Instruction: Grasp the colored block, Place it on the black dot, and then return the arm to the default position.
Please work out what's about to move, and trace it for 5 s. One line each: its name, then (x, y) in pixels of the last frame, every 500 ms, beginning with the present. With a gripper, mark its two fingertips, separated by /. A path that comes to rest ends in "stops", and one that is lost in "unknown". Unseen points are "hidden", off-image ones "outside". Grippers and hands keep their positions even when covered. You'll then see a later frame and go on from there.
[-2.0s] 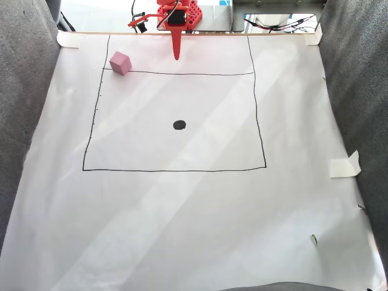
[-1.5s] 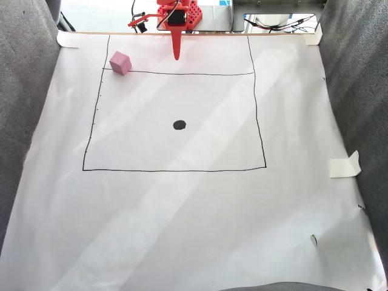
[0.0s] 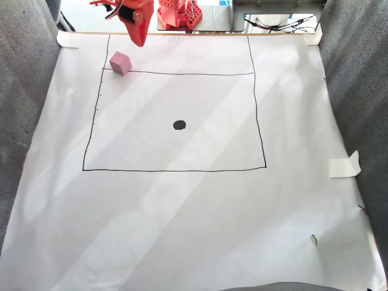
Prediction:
pink cube: (120, 63) (120, 63) (120, 63) (120, 63) (120, 63) (120, 63) (121, 62) (122, 60) (141, 67) (164, 83) (176, 90)
gripper: (142, 45)/(142, 45) (125, 42)/(125, 42) (124, 50)/(124, 50) (124, 52)/(115, 60) (128, 50)/(115, 63) (128, 57)/(114, 71) (130, 59)/(120, 70) (129, 60)/(124, 64) (147, 65)/(144, 70) (168, 82)/(165, 87) (178, 88)/(175, 94)

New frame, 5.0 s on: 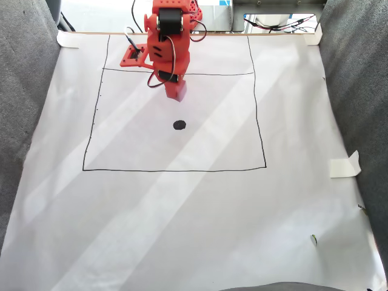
pink cube: (176, 90) (178, 111) (180, 115) (179, 119) (176, 120) (177, 120) stops
gripper: (178, 88)/(175, 94) (179, 106)/(176, 112) (182, 112)/(179, 118) (181, 114)/(178, 119) (177, 114)/(174, 119) (180, 113)/(178, 118) (183, 110)/(178, 123) (182, 94)/(172, 117) (177, 64)/(172, 70) (175, 35)/(175, 35) (178, 37)/(178, 37)

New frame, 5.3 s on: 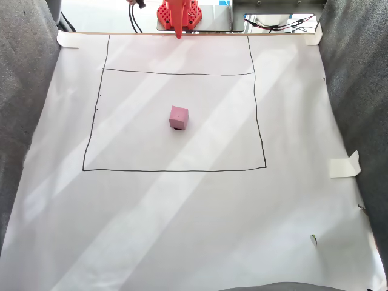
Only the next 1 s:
gripper: (178, 42)/(178, 42) (181, 55)/(181, 55) (179, 62)/(179, 63)

